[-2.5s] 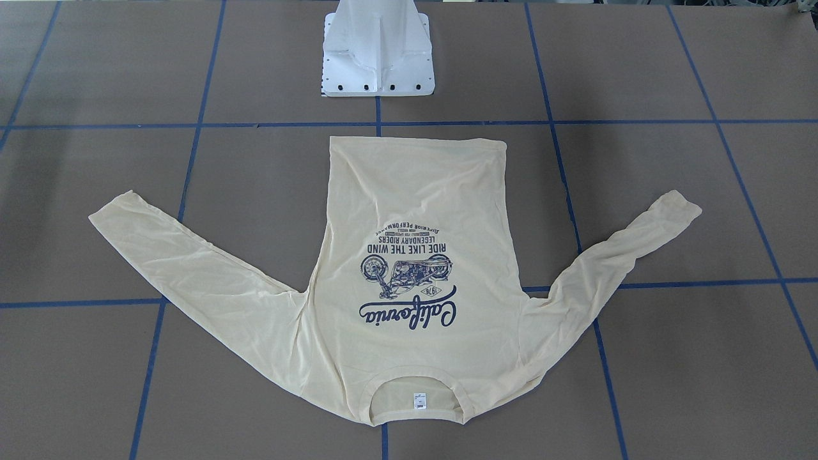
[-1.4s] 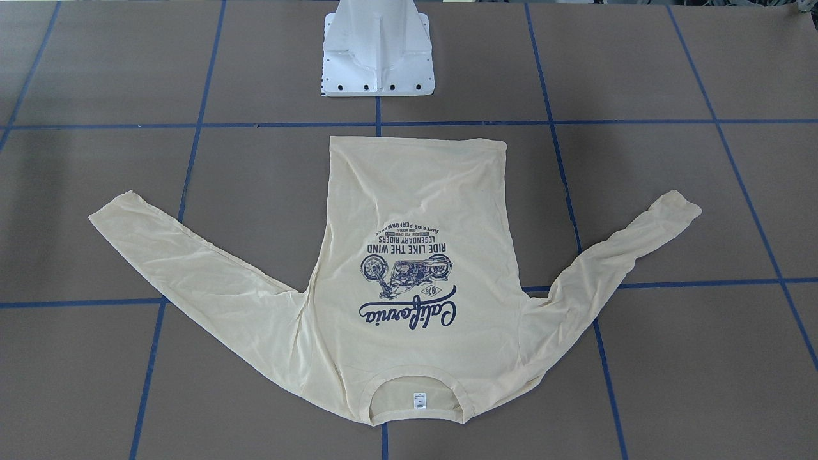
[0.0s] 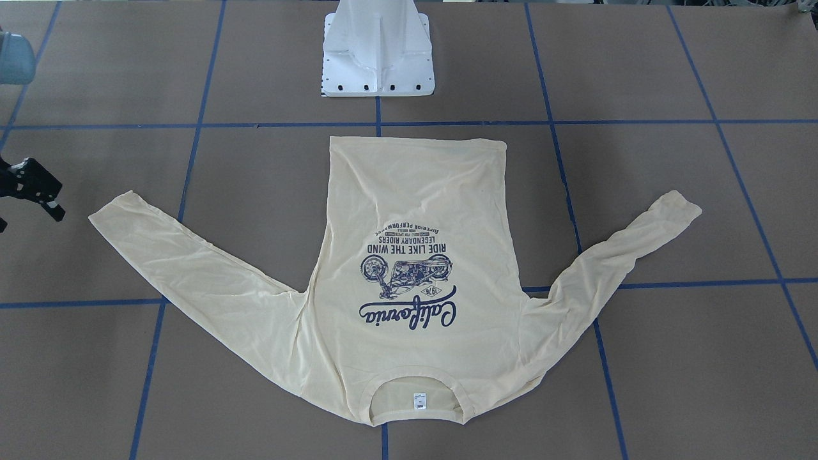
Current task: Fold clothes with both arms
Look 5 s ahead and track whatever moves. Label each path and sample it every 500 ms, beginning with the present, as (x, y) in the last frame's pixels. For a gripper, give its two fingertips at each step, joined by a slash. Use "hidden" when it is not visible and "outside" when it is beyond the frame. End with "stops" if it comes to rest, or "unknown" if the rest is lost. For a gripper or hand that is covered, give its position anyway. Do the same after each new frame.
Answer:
cream long-sleeved printed shirt: (401, 285) (401, 285) (401, 285) (401, 285) (401, 285) (401, 285) (403, 285) (405, 286) (409, 287) (415, 287) (423, 286)
robot's right gripper: (65, 218)/(11, 228) (103, 213)/(55, 219) (104, 222)/(68, 227) (102, 220)/(77, 224) (107, 218)/(85, 221) (103, 219)/(92, 221) (105, 214)/(104, 214) (123, 224)/(122, 224) (192, 254)/(190, 254) (276, 302)/(274, 302) (404, 317)/(402, 317)

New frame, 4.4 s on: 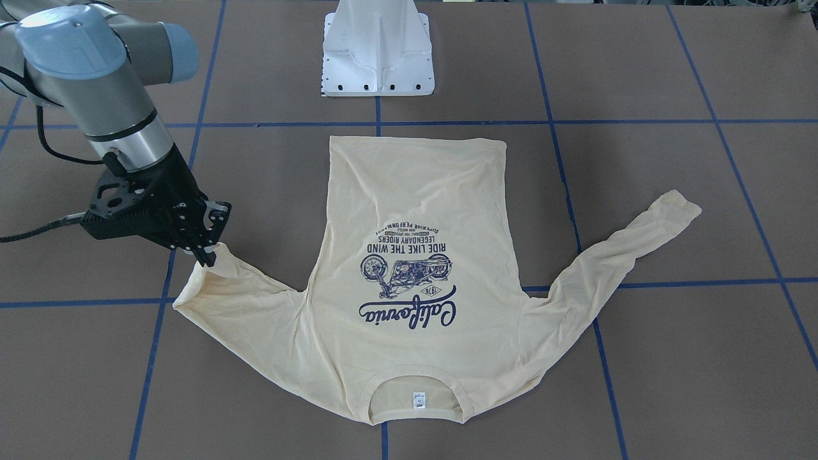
cream long-sleeved printed shirt: (413, 287) (421, 286) (429, 284) stops
robot's left gripper: outside outside outside outside outside outside outside outside/(787, 224) (804, 230)/(750, 214) (777, 219)/(729, 207) (753, 220)/(710, 209)
robot's right gripper: (252, 289)/(250, 290) (372, 322)/(370, 322) (482, 294)/(481, 294) (528, 287)/(527, 287) (539, 284)/(533, 284) (573, 275)/(528, 277) (542, 271)/(481, 269) (369, 264)/(309, 265) (178, 224)/(114, 236) (103, 205)/(38, 221) (97, 204)/(32, 220)

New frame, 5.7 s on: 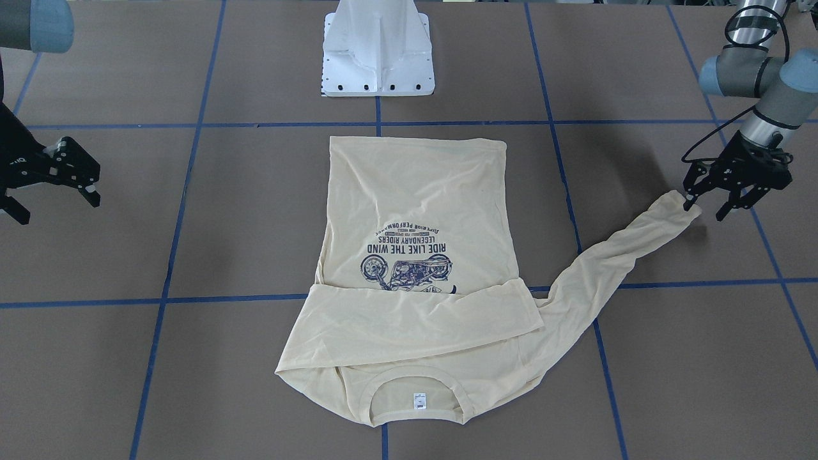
cream long-sleeved printed shirt: (433, 284) (433, 284) (433, 284) (433, 284) (432, 284) (430, 285) (426, 286) (422, 286) stops
robot's left gripper: (718, 218)/(686, 209) (709, 217)/(682, 208) (704, 216)/(682, 209) (690, 213)/(689, 213) (684, 212)/(683, 211) (650, 244)/(649, 244) (592, 263)/(591, 263) (515, 277)/(514, 276) (404, 279)/(402, 278) (359, 302)/(357, 302) (333, 306)/(331, 306)

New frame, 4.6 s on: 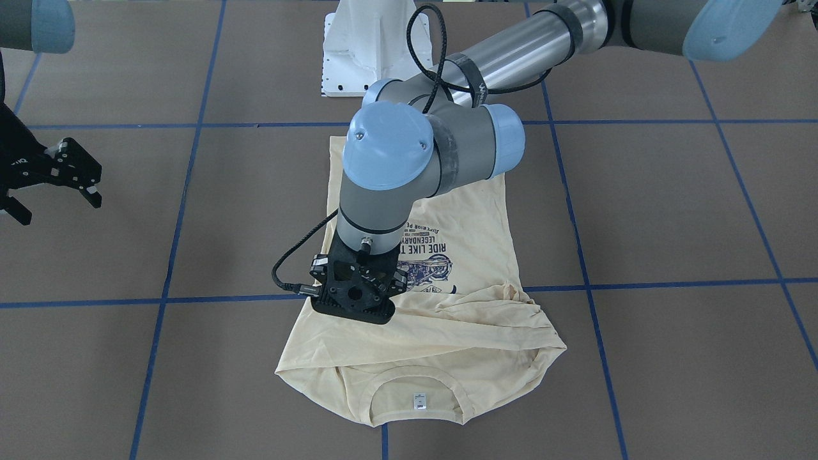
robot's left gripper: (350, 305)/(349, 305) (325, 306)/(324, 306) (316, 308)/(293, 305) (372, 302)/(319, 289) (482, 237)/(434, 219) (540, 200)/(494, 185) (560, 176)/(520, 162) (530, 155)/(495, 146) (505, 151)/(481, 147) (504, 151)/(484, 147) (507, 151)/(490, 148)
robot's right gripper: (99, 204)/(34, 220) (99, 205)/(35, 220) (101, 205)/(36, 221) (132, 202)/(70, 216) (236, 176)/(182, 185) (304, 141)/(257, 147) (317, 127)/(273, 132) stops

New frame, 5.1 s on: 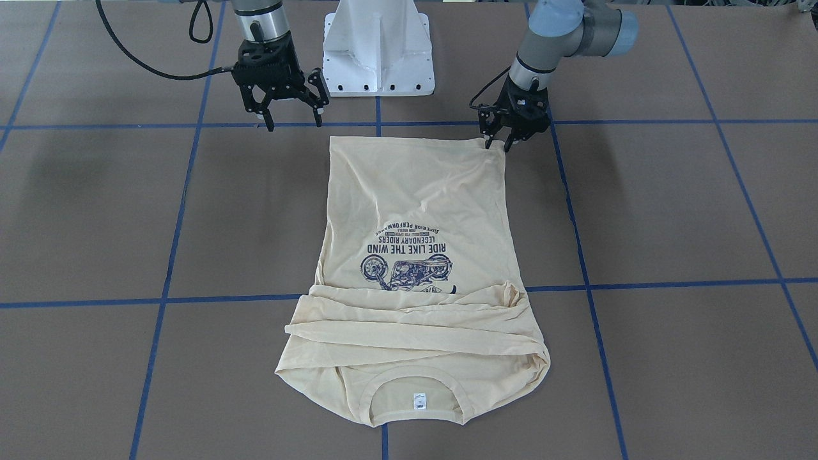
robot's right gripper: (318, 127)/(275, 131) (319, 127)/(275, 131) (318, 127)/(275, 131) (326, 127)/(284, 130) (334, 135)/(304, 136) (337, 139)/(314, 140) (340, 144)/(320, 144) (340, 146)/(320, 147) (341, 146)/(324, 147) stops

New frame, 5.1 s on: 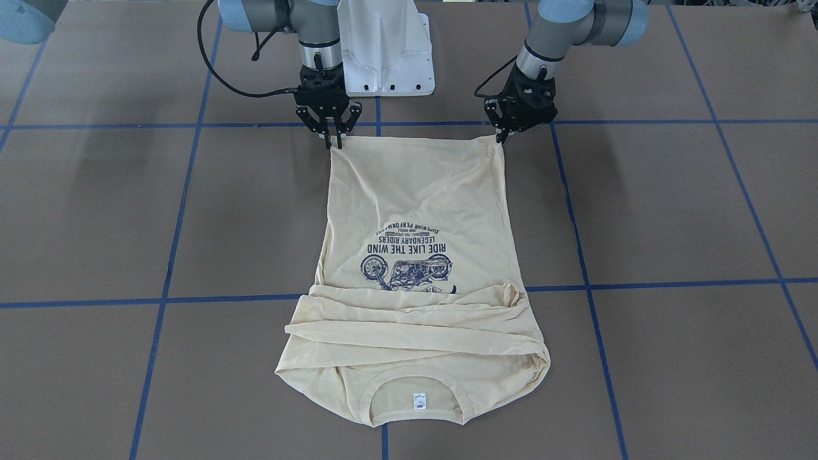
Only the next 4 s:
cream long-sleeved printed shirt: (415, 286) (415, 286) (415, 286) (415, 286) (415, 286) (415, 285) (414, 281) (399, 230) (383, 179)
robot's left gripper: (500, 142)/(499, 142) (500, 142)/(499, 142) (499, 142)/(499, 142) (500, 142)/(499, 142) (499, 142)/(498, 142) (498, 141)/(497, 141) (492, 119)/(491, 119) (488, 77)/(487, 77) (472, 39)/(471, 38)
robot's right gripper: (340, 148)/(330, 148) (339, 148)/(330, 148) (339, 148)/(330, 149) (338, 149)/(330, 149) (335, 149)/(333, 149) (335, 148)/(334, 148) (324, 129)/(323, 129) (294, 85)/(294, 85) (283, 28)/(282, 28)

